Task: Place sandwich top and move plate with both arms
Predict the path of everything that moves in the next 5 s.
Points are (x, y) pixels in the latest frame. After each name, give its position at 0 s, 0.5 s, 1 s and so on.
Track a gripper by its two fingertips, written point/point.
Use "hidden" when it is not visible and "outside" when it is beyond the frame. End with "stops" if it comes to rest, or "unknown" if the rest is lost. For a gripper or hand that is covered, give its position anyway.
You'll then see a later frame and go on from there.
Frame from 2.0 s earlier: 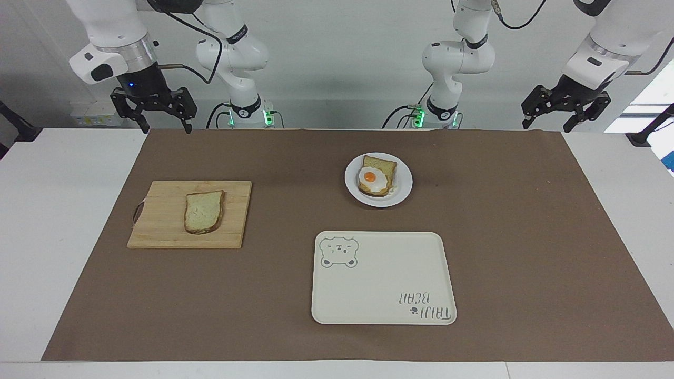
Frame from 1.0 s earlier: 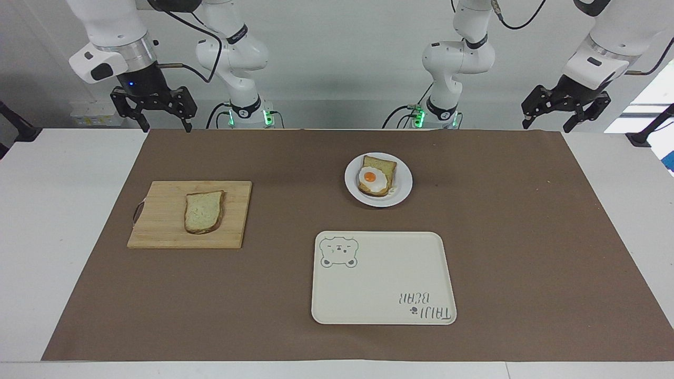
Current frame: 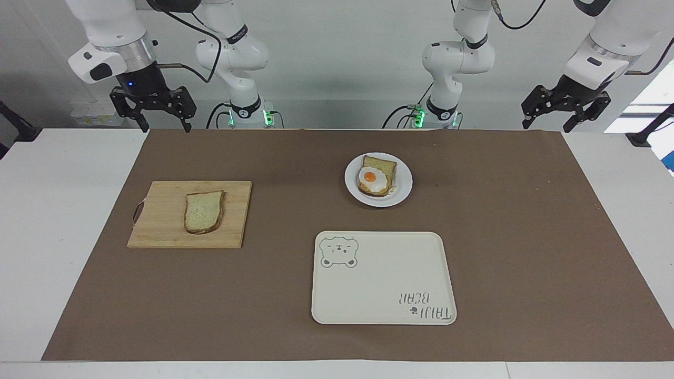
robot's right gripper: (147, 129)/(187, 130) (147, 138)/(186, 139) (149, 156)/(188, 156) (139, 180)/(177, 176) (148, 201)/(183, 196) (158, 205)/(190, 199) (166, 209)/(195, 202) (173, 211)/(201, 204) (177, 212)/(202, 206) (187, 211)/(195, 209) (189, 211)/(191, 210)

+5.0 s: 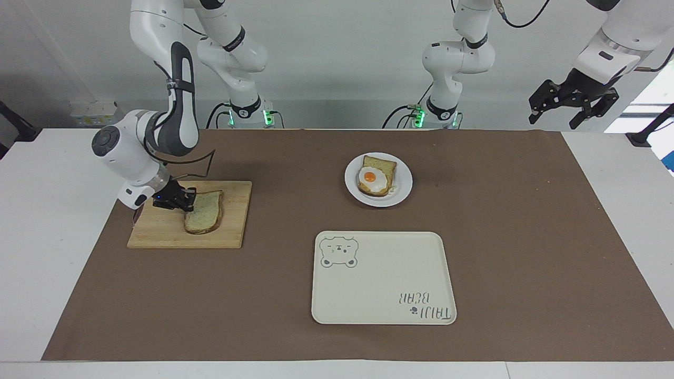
plain bread slice: (203, 212) (197, 209) (206, 200) (231, 195) (271, 197) (289, 197) (319, 191) (358, 179) (374, 173) (381, 175) (383, 178)
robot's right gripper: (189, 211)/(191, 210) (181, 206)/(183, 206) (178, 193)/(180, 193) (215, 190)/(217, 190) (255, 192)/(258, 191) (272, 191)/(274, 191) (304, 185)/(306, 184) (346, 173)/(349, 173) (357, 168)/(359, 167) (365, 170)/(368, 170) (368, 174)/(370, 174)

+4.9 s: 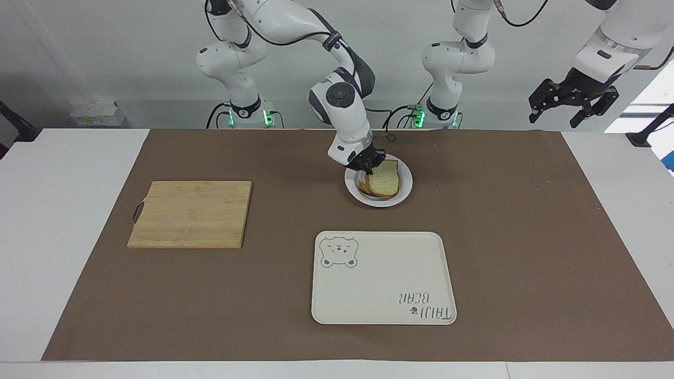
robot's left gripper: (533, 120)/(572, 124) (534, 120)/(572, 124) (530, 120)/(568, 125) (498, 135)/(530, 143) (459, 152)/(485, 161) (431, 163)/(447, 173) (417, 170)/(426, 178) (407, 174)/(414, 180) (405, 174)/(410, 179) (401, 175)/(405, 178) (401, 174)/(402, 174)
robot's right gripper: (368, 174)/(370, 173) (362, 175)/(370, 174) (343, 189)/(370, 184) (301, 197)/(333, 194) (270, 182)/(304, 180) (238, 159)/(274, 159) (213, 138)/(251, 138) (169, 128)/(209, 127) (163, 119)/(203, 117) (168, 132)/(207, 131) (158, 133)/(198, 131)

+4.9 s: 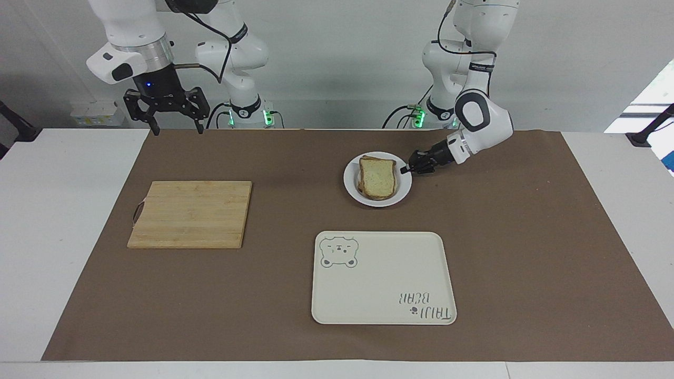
plain bread slice: (378, 178) (380, 180) (399, 189) (404, 224) (392, 248) (386, 267) stops
white round plate: (377, 179) (380, 180) (398, 190) (403, 225) (392, 248) (386, 267) stops
bread slice with fried egg: (376, 176) (378, 177) (396, 186) (400, 220) (388, 243) (384, 261) stops
robot's left gripper: (401, 174)/(402, 174) (404, 174)/(405, 174) (426, 183)/(427, 184) (437, 215)/(437, 215) (421, 238)/(421, 239) (416, 255)/(416, 256) (417, 261)/(418, 261) (414, 257)/(419, 260) (429, 253)/(444, 262) (465, 233)/(494, 242) (512, 178)/(549, 186)

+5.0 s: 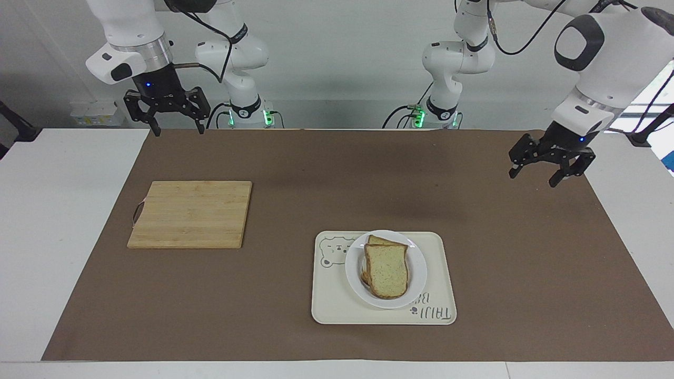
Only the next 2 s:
robot's left gripper: (513, 176)/(550, 184) (526, 126)/(566, 131) (529, 111)/(569, 116) (536, 114)/(576, 118) (538, 114)/(578, 117)

